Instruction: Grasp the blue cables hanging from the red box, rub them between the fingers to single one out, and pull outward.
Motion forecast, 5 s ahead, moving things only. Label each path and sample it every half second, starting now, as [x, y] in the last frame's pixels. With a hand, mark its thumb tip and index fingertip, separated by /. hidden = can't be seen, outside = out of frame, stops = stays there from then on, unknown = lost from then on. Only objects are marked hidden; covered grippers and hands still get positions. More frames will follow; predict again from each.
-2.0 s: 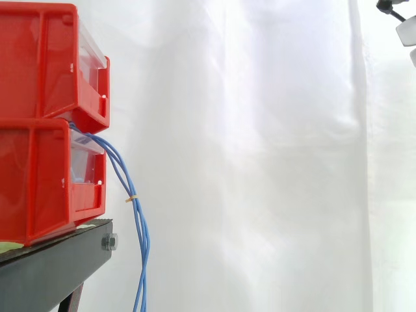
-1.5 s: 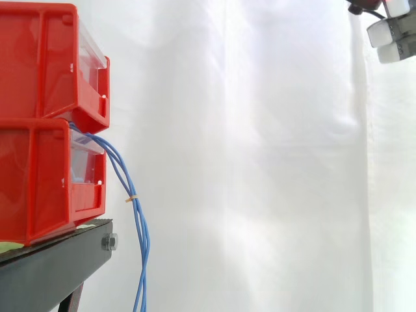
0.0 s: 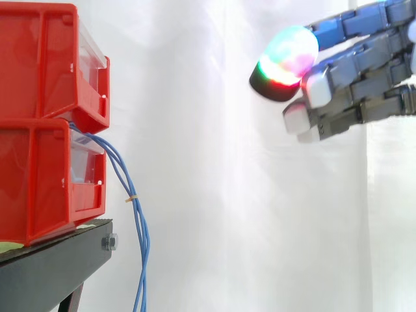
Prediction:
five-fingered robot hand: [346, 0]/[276, 62] [314, 52]/[250, 119] [283, 104]/[224, 177] [247, 136]/[195, 198] [202, 179]/[158, 232] [151, 227]/[116, 270] [133, 231]/[96, 251] [128, 216]/[93, 239] [138, 212]/[106, 257] [153, 197]/[120, 245] [156, 188]/[123, 236]

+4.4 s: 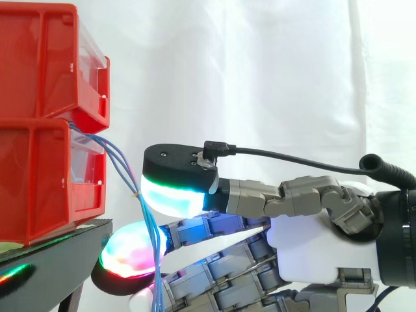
blue cable bundle: [141, 200] [138, 201] [135, 201] [132, 201] [132, 201] [131, 201] [136, 201] [140, 200] [145, 199] [155, 196] [162, 193]
five-fingered robot hand: [152, 198]/[119, 247] [155, 190]/[122, 238] [159, 182]/[125, 228] [159, 185]/[124, 229] [155, 206]/[117, 246] [152, 226]/[109, 263] [146, 218]/[102, 249] [145, 206]/[102, 233] [151, 198]/[112, 227] [158, 185]/[124, 218] [157, 183]/[127, 200]

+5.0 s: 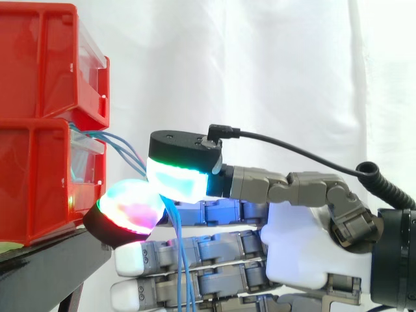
blue cable bundle: [162, 193] [185, 183] [198, 176] [205, 175] [205, 172] [205, 170] [205, 169] [206, 167] [209, 166] [207, 167] [205, 167]
five-fingered robot hand: [157, 183]/[127, 200] [169, 163]/[145, 180] [183, 152]/[162, 177] [192, 143]/[173, 180] [191, 143]/[175, 176] [189, 154]/[176, 173] [191, 143]/[179, 174] [192, 136]/[182, 173] [193, 143]/[186, 170] [192, 146]/[185, 171] [191, 148]/[184, 171]

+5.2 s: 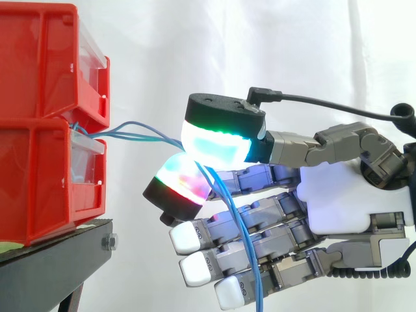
blue cable bundle: [204, 168] [203, 166] [204, 166] [205, 165] [204, 166] [203, 167] [205, 167] [207, 166] [207, 163] [210, 162] [214, 160]
five-fingered robot hand: [191, 149]/[184, 172] [190, 138]/[182, 171] [188, 134]/[179, 164] [187, 133]/[177, 160] [188, 140]/[178, 163] [188, 147]/[179, 166] [189, 141]/[181, 168] [190, 132]/[182, 168] [188, 138]/[182, 165] [189, 136]/[181, 161] [191, 111]/[184, 161]

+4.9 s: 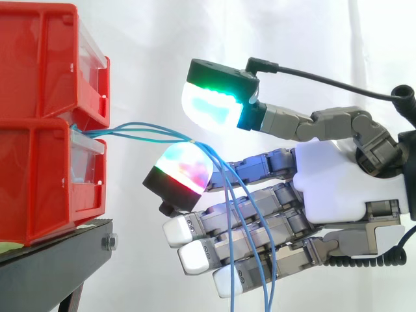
blue cable bundle: [214, 161] [214, 160] [214, 160] [215, 159] [211, 160] [207, 163] [205, 166] [202, 169] [199, 172] [193, 173] [186, 174]
five-fingered robot hand: [191, 110]/[184, 161] [190, 113]/[185, 160] [189, 116]/[186, 159] [188, 123]/[187, 159] [188, 133]/[186, 159] [190, 146]/[186, 158] [190, 146]/[186, 158] [189, 136]/[186, 159] [188, 125]/[187, 159] [190, 135]/[188, 160] [193, 145]/[189, 160]

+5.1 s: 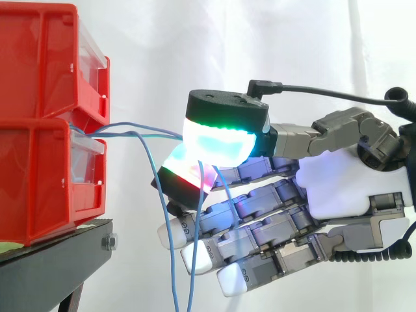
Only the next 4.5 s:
blue cable bundle: [185, 174] [190, 170] [186, 172] [179, 177] [176, 181] stops
five-fingered robot hand: [193, 147]/[190, 161] [190, 141]/[187, 161] [190, 144]/[187, 159] [189, 131]/[190, 158] [189, 122]/[193, 157] [192, 113]/[193, 157] [191, 128]/[194, 156] [190, 125]/[194, 155] [190, 117]/[193, 154] [190, 109]/[193, 153]

